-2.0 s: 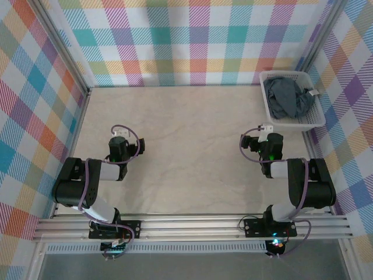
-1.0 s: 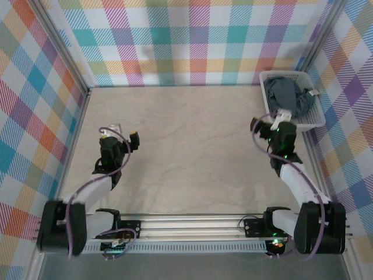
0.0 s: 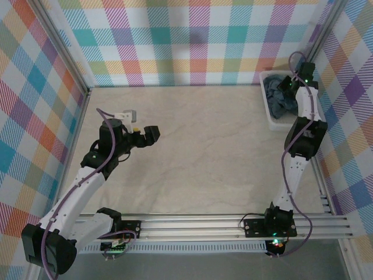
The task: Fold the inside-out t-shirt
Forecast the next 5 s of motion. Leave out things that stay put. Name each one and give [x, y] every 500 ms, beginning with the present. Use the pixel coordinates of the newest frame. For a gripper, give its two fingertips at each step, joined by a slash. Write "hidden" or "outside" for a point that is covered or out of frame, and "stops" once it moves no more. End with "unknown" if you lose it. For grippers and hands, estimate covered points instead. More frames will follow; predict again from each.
blue-gray t-shirt: [286, 97] [240, 73] [203, 129] [198, 148] [201, 146] [198, 135] [194, 134] [186, 178] [186, 178] [185, 167] [183, 152]
robot's left gripper: [139, 130]/[157, 129] [149, 119]/[165, 114] [148, 118]/[165, 116] [162, 148]/[177, 147] [167, 150]/[167, 150] [113, 87]/[114, 87] [99, 79]/[100, 79] [141, 138]/[155, 136] [117, 150]/[131, 141] [130, 154]/[130, 154] [105, 102]/[105, 102]
robot's right gripper: [280, 88]/[281, 88] [259, 37]/[260, 37] [219, 84]/[227, 87] [218, 146]/[230, 149] [219, 148]/[219, 148] [281, 91]/[281, 91] [294, 88]/[294, 88] [232, 166]/[238, 167] [179, 145]/[190, 140] [187, 148]/[187, 148] [236, 102]/[236, 102]

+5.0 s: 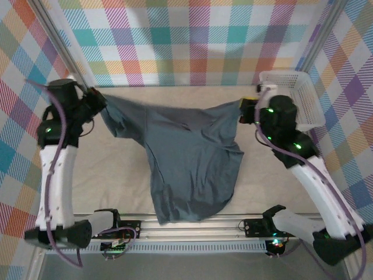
blue-gray t-shirt: [183, 151] [181, 114] [191, 120] [195, 135] [195, 135] [195, 135] [195, 135] [195, 134] [194, 132] [195, 130] [197, 128]
robot's left gripper: [100, 97]/[100, 97] [38, 77]/[39, 77] [97, 58]/[98, 57] [125, 82]/[133, 78] [182, 165]/[187, 188] [185, 173]/[188, 194] [185, 174]/[187, 183] [191, 158]/[191, 159] [190, 148]/[190, 148] [199, 143]/[199, 143] [199, 129]/[199, 129]
robot's right gripper: [243, 99]/[243, 99] [317, 69]/[317, 69] [267, 48]/[267, 48] [246, 77]/[260, 79] [226, 166]/[237, 169] [224, 162]/[237, 167] [224, 159]/[237, 164] [208, 168]/[223, 155] [218, 142]/[235, 132] [210, 158]/[225, 146] [196, 159]/[196, 159]

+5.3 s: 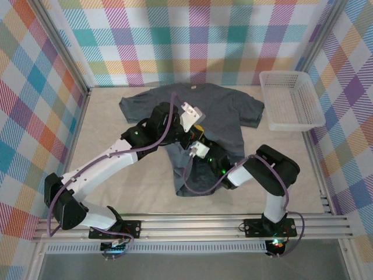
blue-gray t-shirt: [198, 127] [202, 120] [204, 125] [207, 129] [208, 128] [205, 127] [203, 132] [202, 143] [201, 144] [197, 133] [201, 113]
robot's left gripper: [202, 130]/[202, 131] [212, 102]/[212, 102] [219, 90]/[219, 90] [229, 80]/[230, 80] [243, 68]/[243, 68] [203, 61]/[203, 61] [149, 129]/[149, 129] [153, 114]/[169, 112] [193, 128]/[205, 130] [190, 115]/[190, 115] [177, 68]/[178, 68]
robot's right gripper: [204, 139]/[204, 139] [204, 115]/[204, 115] [197, 121]/[198, 121] [203, 127]/[207, 127] [185, 142]/[201, 139] [201, 152]/[201, 152] [214, 111]/[214, 111] [218, 100]/[218, 100] [213, 103]/[213, 103] [231, 105]/[231, 105] [251, 66]/[251, 66]

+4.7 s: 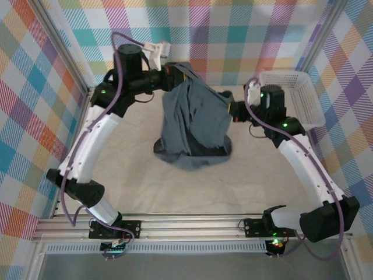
blue-gray t-shirt: [194, 121] [206, 108] [209, 150] [208, 167] [208, 166] [204, 166] stops
robot's left gripper: [184, 72]/[185, 72] [182, 75]/[183, 75] [188, 109]/[188, 109] [190, 131]/[190, 131] [187, 129]/[188, 129] [168, 132]/[176, 131] [185, 136]/[189, 136] [193, 138]/[195, 138] [196, 132]/[196, 132] [196, 129]/[196, 129] [184, 124]/[184, 124]
robot's right gripper: [231, 105]/[231, 105] [246, 76]/[246, 76] [237, 109]/[238, 109] [208, 140]/[218, 137] [205, 148]/[214, 144] [198, 136]/[198, 136] [198, 136]/[198, 136] [198, 135]/[198, 135] [211, 133]/[216, 134] [201, 143]/[209, 139] [196, 138]/[196, 138]

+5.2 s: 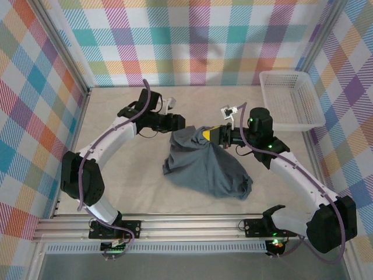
robot's left gripper: [178, 127]/[185, 126] [186, 133]/[195, 138] [198, 134]/[198, 134] [199, 117]/[199, 117] [197, 118]/[197, 118] [184, 117]/[185, 116] [181, 129]/[189, 131] [180, 123]/[180, 123] [185, 116]/[185, 116] [192, 124]/[192, 124] [179, 125]/[186, 125]
robot's right gripper: [203, 134]/[203, 134] [202, 138]/[202, 138] [206, 131]/[206, 131] [218, 131]/[224, 131] [201, 133]/[209, 131] [197, 129]/[197, 129] [197, 130]/[197, 130] [211, 127]/[211, 127] [212, 138]/[220, 133] [200, 125]/[203, 122] [201, 125]/[201, 125]

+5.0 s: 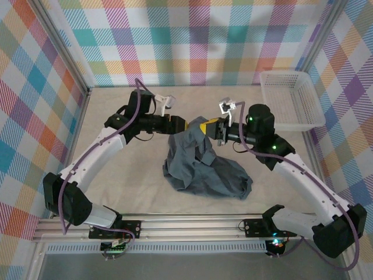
blue-gray t-shirt: [202, 165] [202, 166] [202, 167] [200, 165] [197, 164] [195, 165] [194, 167] [194, 167] [193, 166] [192, 162] [192, 158]
robot's left gripper: [180, 125]/[186, 125] [183, 136]/[191, 141] [192, 145]/[192, 145] [181, 131]/[181, 131] [181, 131]/[181, 131] [107, 161]/[126, 152] [127, 160]/[145, 152] [166, 144]/[185, 142] [180, 134]/[189, 135] [165, 94]/[166, 94] [153, 110]/[153, 109]
robot's right gripper: [201, 125]/[201, 125] [199, 127]/[199, 127] [204, 127]/[204, 127] [217, 134]/[220, 134] [207, 139]/[216, 136] [211, 136]/[222, 136] [188, 145]/[199, 145] [210, 151]/[223, 153] [204, 144]/[208, 145] [231, 113]/[231, 113] [223, 119]/[223, 119]

